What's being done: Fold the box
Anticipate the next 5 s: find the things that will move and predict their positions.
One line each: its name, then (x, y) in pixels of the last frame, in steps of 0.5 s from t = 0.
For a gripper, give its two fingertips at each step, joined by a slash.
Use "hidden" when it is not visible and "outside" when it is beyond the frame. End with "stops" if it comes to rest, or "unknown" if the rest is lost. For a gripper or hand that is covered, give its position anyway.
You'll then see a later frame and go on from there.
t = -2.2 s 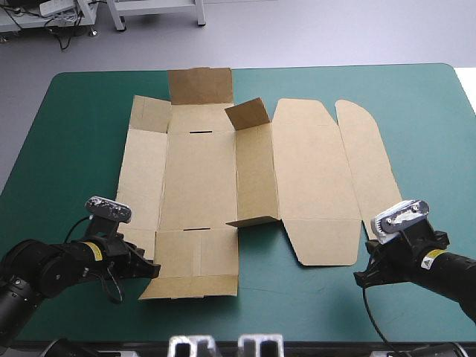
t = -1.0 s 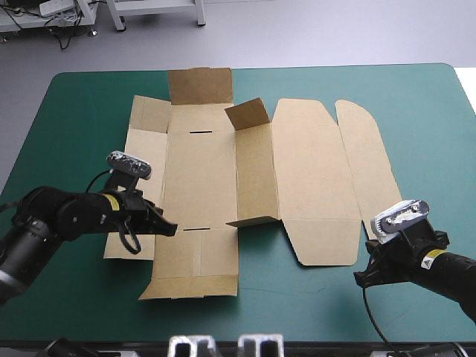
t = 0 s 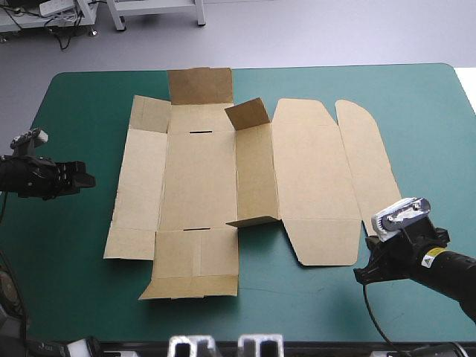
brown cardboard box: (242, 182) (242, 182) (244, 182) (247, 179) (255, 183) (269, 202) (263, 223) (260, 231) (258, 231) (257, 231) (254, 231)
left gripper: (94, 178)/(94, 185) (122, 189)/(118, 195) (143, 196)/(139, 201) (148, 189)/(146, 193) (157, 165)/(155, 167) (183, 143)/(181, 141) (202, 139)/(202, 134) (210, 139)/(210, 134) (211, 142)/(211, 137) (212, 146)/(212, 140) (212, 147)/(212, 141)
right gripper: (357, 274)/(366, 250) (357, 273)/(365, 249) (356, 273)/(365, 248) (356, 272)/(365, 248) (358, 261)/(368, 237) (362, 228)/(374, 207) (366, 164)/(375, 153) (359, 131)/(368, 127) (346, 118)/(356, 120) (333, 105)/(344, 112) (327, 132)/(336, 133)

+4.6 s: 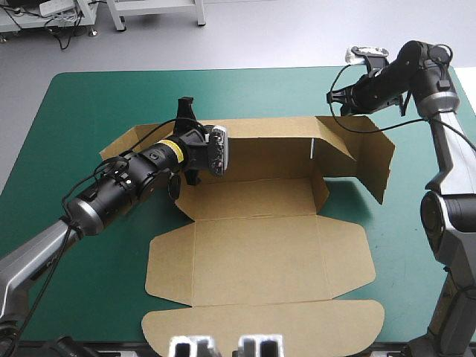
brown cardboard box: (257, 231) (254, 231) (251, 232) (249, 233) (250, 232) (250, 232) (250, 232) (251, 232) (258, 232) (265, 231) (268, 233)
left gripper: (212, 147)/(212, 141) (212, 147)/(212, 141) (211, 147)/(211, 141) (213, 151)/(213, 145) (215, 150)/(215, 144) (217, 147)/(217, 141) (218, 147)/(218, 141) (218, 152)/(217, 144) (218, 155)/(215, 139) (215, 157)/(210, 133) (149, 150)/(136, 118)
right gripper: (331, 103)/(341, 111) (327, 138)/(334, 138) (322, 174)/(327, 165) (324, 206)/(323, 182) (312, 196)/(325, 178) (303, 188)/(324, 173) (301, 182)/(320, 170) (305, 177)/(317, 170) (306, 177)/(319, 170) (308, 176)/(321, 170) (316, 171)/(327, 166)

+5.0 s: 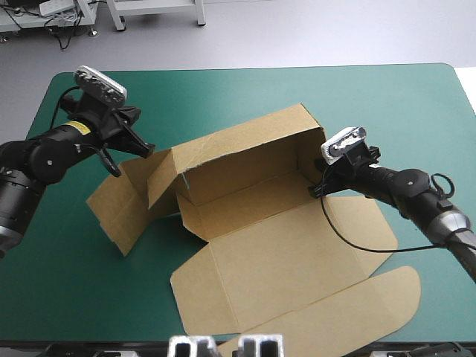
brown cardboard box: (266, 234) (288, 227) (290, 227) (291, 226) (289, 222) (289, 221) (293, 218) (295, 207) (292, 192) (295, 188) (303, 188)
left gripper: (152, 150)/(140, 116) (107, 152)/(98, 142) (108, 153)/(101, 146) (109, 153)/(105, 148) (109, 149)/(104, 145) (110, 150)/(106, 146) (109, 156)/(107, 152) (108, 161)/(107, 156) (128, 163)/(128, 158) (160, 157)/(160, 152) (185, 145)/(185, 141)
right gripper: (314, 172)/(324, 166) (343, 167)/(352, 162) (340, 159)/(352, 157) (336, 150)/(351, 150) (336, 144)/(353, 146) (336, 151)/(352, 153) (338, 150)/(349, 150) (346, 137)/(355, 137) (353, 127)/(362, 126) stops

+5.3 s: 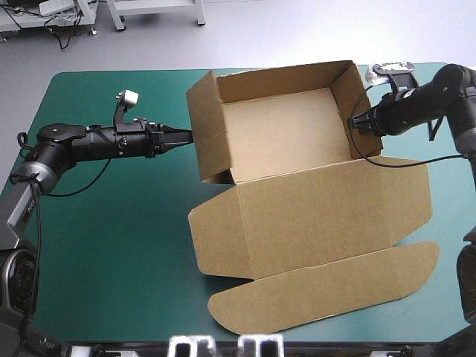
brown cardboard box: (306, 187) (297, 185) (286, 183) (278, 190) (276, 214) (274, 232) (272, 233) (274, 234) (276, 231) stops
left gripper: (195, 138)/(195, 135) (209, 139)/(209, 135) (216, 138)/(213, 135) (223, 138)/(214, 137) (224, 150)/(207, 151) (221, 167)/(203, 165) (219, 167)/(204, 166) (219, 172)/(200, 169) (218, 175)/(197, 172) (225, 155)/(208, 155) (210, 139)/(201, 137)
right gripper: (350, 124)/(359, 123) (334, 123)/(344, 123) (323, 120)/(334, 120) (316, 125)/(328, 125) (317, 144)/(329, 145) (315, 158)/(327, 159) (315, 159)/(327, 160) (312, 161)/(326, 162) (311, 166)/(329, 161) (312, 158)/(328, 155) (315, 155)/(328, 153)

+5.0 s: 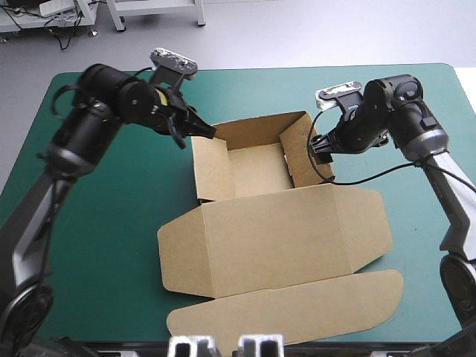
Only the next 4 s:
brown cardboard box: (277, 231) (277, 231) (278, 231) (302, 219) (377, 185) (400, 183) (409, 184) stops
left gripper: (215, 133)/(206, 132) (155, 201)/(148, 195) (155, 255)/(151, 251) (155, 256)/(151, 252) (153, 255)/(150, 252) (152, 255)/(148, 251) (154, 253)/(151, 249) (157, 246)/(153, 243) (158, 239)/(154, 235)
right gripper: (315, 154)/(329, 152) (309, 161)/(326, 159) (308, 167)/(322, 167) (334, 157)/(345, 158) (431, 130)/(443, 134) (462, 133)/(472, 137) (467, 115)/(474, 119) (431, 98)/(442, 99) (353, 138)/(363, 134)

